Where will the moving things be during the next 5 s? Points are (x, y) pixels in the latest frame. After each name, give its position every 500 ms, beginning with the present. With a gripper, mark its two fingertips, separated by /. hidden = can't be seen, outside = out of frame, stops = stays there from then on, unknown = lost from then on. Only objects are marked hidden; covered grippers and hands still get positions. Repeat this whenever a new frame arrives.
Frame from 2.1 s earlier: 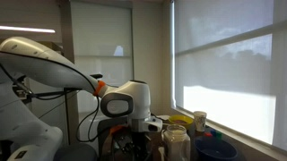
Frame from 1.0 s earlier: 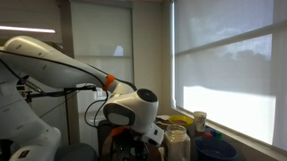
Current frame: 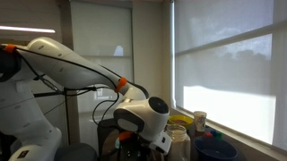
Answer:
gripper: outside/(137, 152) outside/(140, 159) (143, 159)/(143, 157) (145, 153)/(144, 150) (147, 140)/(145, 138) (146, 132)/(144, 131) (143, 134)/(137, 129) (144, 152)/(134, 136) outside/(133, 144) outside/(132, 151) outside/(132, 149)

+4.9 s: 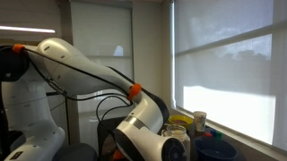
gripper: outside/(132, 149) outside/(132, 147) outside/(131, 151) outside/(129, 153) outside/(126, 152) outside/(124, 153) outside/(126, 159) outside outside outside/(130, 159) outside/(136, 159)

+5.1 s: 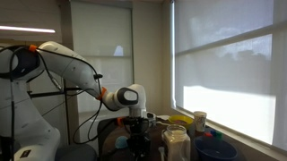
large teal measuring cup: (142, 146) (146, 146) (150, 146) (152, 148) (152, 149) (149, 149) stops
gripper: outside outside outside outside outside (158, 157)/outside (153, 153)/(141, 159) (143, 153)/(129, 152) (124, 157)/(112, 149) (118, 158)/(106, 148) (115, 157)/(105, 147)

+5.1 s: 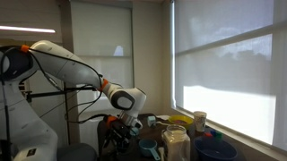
gripper: (114, 157)/(106, 148) (111, 154)/(108, 151) (111, 149)/(111, 148) (116, 148)/(116, 148) (122, 147)/(120, 146) (128, 142)/(120, 138) (131, 139)/(120, 132) (136, 135)/(127, 125) (140, 137)/(134, 125) (139, 137)/(135, 125) (139, 139)/(136, 128)

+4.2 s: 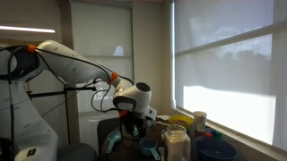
gripper: (140, 137)/(134, 126) (139, 138)/(135, 126) (139, 140)/(137, 128) (138, 140)/(137, 133) (137, 139)/(137, 136) (140, 136)/(140, 136) (142, 137)/(141, 133) (140, 140)/(135, 131) (139, 140)/(129, 132) (142, 136)/(130, 131) (141, 135)/(133, 133)

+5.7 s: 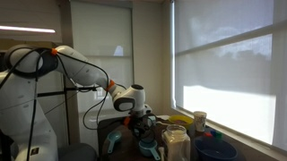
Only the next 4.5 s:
small teal measuring cup: hidden hidden hidden hidden hidden (130, 135) (130, 138) (134, 138) (132, 140) (130, 142)
gripper: (140, 136)/(134, 135) (138, 136)/(135, 135) (140, 134)/(137, 133) (140, 131)/(137, 130) (138, 136)/(135, 135) (127, 141)/(125, 139) (125, 144)/(124, 143) (126, 142)/(126, 141) (127, 146)/(124, 138) (126, 150)/(123, 135)

